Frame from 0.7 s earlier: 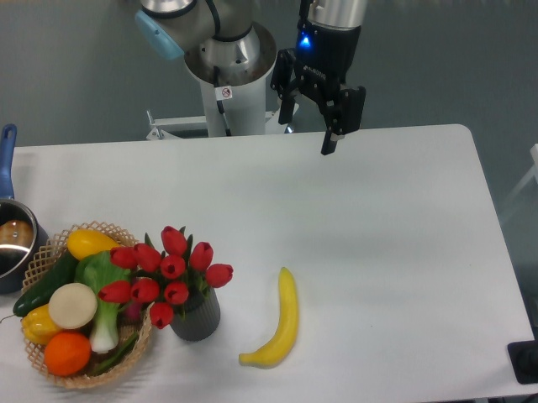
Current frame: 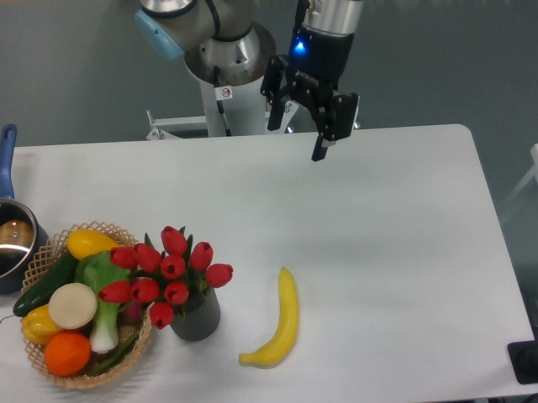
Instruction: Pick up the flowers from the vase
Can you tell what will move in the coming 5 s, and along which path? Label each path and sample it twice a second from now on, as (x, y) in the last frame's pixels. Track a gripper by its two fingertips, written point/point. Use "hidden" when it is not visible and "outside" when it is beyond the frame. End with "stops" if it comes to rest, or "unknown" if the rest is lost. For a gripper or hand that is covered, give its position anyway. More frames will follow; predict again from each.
gripper: (315, 159)/(274, 131) (297, 169)/(249, 142) (260, 187)/(215, 158) (229, 198)/(189, 168) (224, 231)/(185, 196) (242, 253)/(202, 217) (232, 276)/(194, 238) (215, 282)/(181, 242) (201, 287)/(171, 246) (193, 290)/(163, 248) (188, 298)/(160, 255)

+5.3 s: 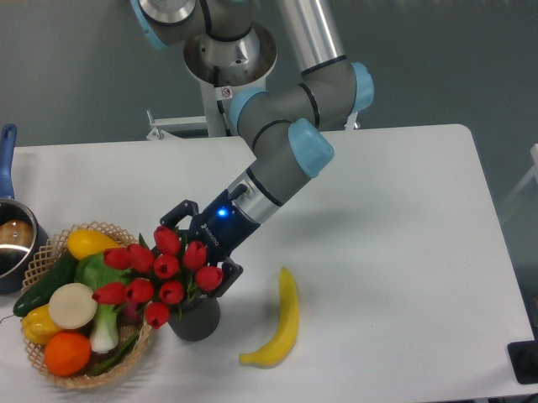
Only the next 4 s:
bouquet of red tulips: (161, 275) (150, 273) (141, 271) (145, 262) (152, 249) (165, 231) (181, 214) (219, 204) (261, 195)
gripper: (183, 299)/(155, 256) (172, 295)/(151, 263) (164, 288)/(154, 273) (169, 284)/(159, 270) (170, 268)/(157, 252) (172, 256)/(156, 238) (192, 244)/(173, 225) (218, 235)/(197, 216) (265, 229)/(242, 211)

